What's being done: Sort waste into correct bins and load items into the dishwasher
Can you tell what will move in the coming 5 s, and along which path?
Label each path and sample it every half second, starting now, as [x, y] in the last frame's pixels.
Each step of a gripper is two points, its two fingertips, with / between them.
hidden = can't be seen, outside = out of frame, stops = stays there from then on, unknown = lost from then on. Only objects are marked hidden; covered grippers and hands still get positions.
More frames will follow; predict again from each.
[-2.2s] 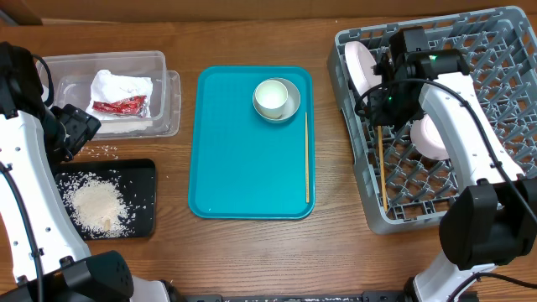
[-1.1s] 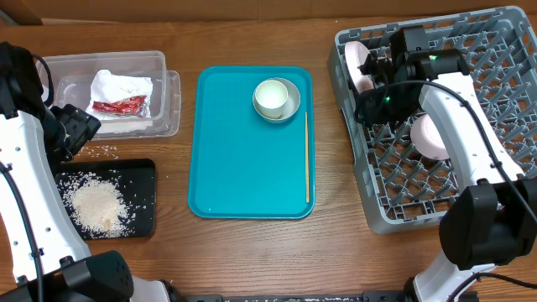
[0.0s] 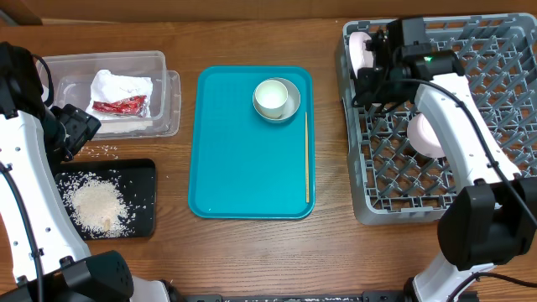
pink plate: [362, 63] [362, 55] [362, 48] [362, 46] [361, 50] [368, 47] [376, 36] [375, 37] stops
robot's right gripper: [359, 91]/[359, 91] [338, 76]/[340, 76] [363, 84]/[366, 84] [416, 65]/[419, 66] [346, 52]/[346, 52] [339, 59]/[340, 59] [365, 46]/[366, 46] [392, 49]/[393, 49] [315, 65]/[352, 68] [309, 137]/[328, 138] [298, 151]/[310, 150]

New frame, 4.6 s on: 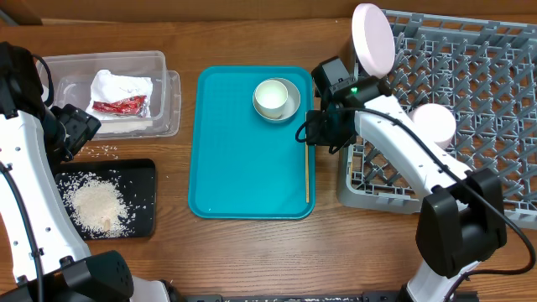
wooden chopstick: [307, 158] [307, 158] [307, 158] [307, 156] [308, 148] [347, 126] [369, 120] [355, 135] stops
robot's right gripper: [309, 140]/[326, 140] [296, 155]/[308, 154] [300, 153]/[312, 152] [303, 156]/[308, 156] [307, 153]/[308, 153] [357, 106]/[357, 106] [374, 110]/[377, 110] [362, 117]/[366, 117] [299, 87]/[325, 90] [248, 87]/[277, 82] [252, 96]/[272, 92]

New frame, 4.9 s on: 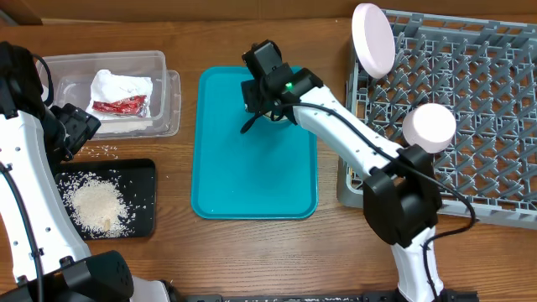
white cup: hidden hidden hidden hidden [441, 45] [429, 38] [405, 48] [408, 59] [409, 60] [409, 59] [413, 56]
robot's right gripper: [251, 96]/[272, 91] [254, 99]/[272, 94] [262, 103]/[266, 102] [270, 84]/[270, 84] [426, 25]/[426, 25] [440, 25]/[440, 25] [414, 40]/[414, 40] [422, 52]/[422, 52] [428, 49]/[428, 49] [427, 47]/[427, 47] [430, 55]/[429, 57]

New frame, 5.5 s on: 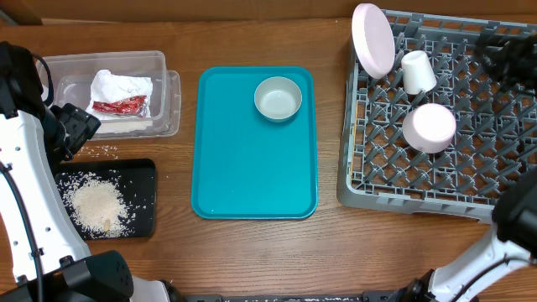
robot's right gripper: [477, 41]/[477, 46] [420, 31]/[420, 31] [421, 59]/[421, 59] [422, 51]/[422, 51] [418, 53]/[418, 53] [429, 65]/[429, 65] [455, 25]/[455, 25] [426, 61]/[426, 61] [435, 74]/[436, 74] [428, 50]/[428, 50] [433, 71]/[433, 71]

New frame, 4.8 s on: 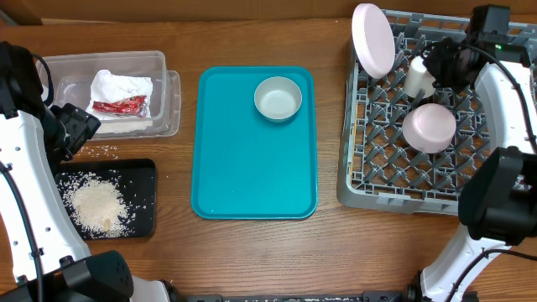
grey bowl: [278, 99] [278, 99] [278, 99] [278, 99] [278, 99] [278, 99] [278, 102] [278, 111] [278, 120] [278, 123] [450, 64]
robot's right gripper: [431, 68]/[431, 68] [436, 52]/[436, 52] [428, 66]/[428, 66] [435, 77]/[435, 78] [375, 31]/[396, 49] [245, 115]/[282, 109] [250, 117]/[278, 103] [262, 129]/[275, 121] [264, 135]/[265, 134] [259, 131]/[260, 131] [360, 49]/[360, 49]

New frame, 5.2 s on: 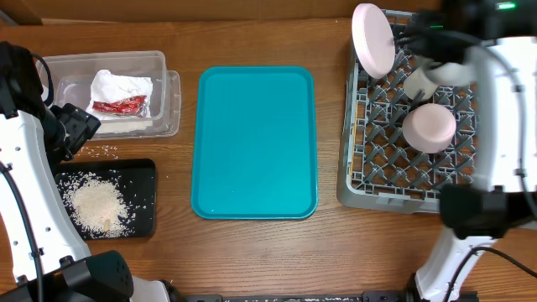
grey bowl: [450, 64] [452, 60] [453, 56] [457, 56] [468, 71] [479, 86] [474, 93] stops
robot's right gripper: [431, 48]/[431, 48] [482, 39]/[482, 39] [464, 23]/[464, 23] [469, 39]/[469, 39] [480, 47]/[479, 51] [514, 48]/[516, 58] [463, 42]/[474, 54] [442, 70]/[446, 74] [382, 100]/[387, 102] [384, 143]/[403, 146] [369, 195]/[417, 201]

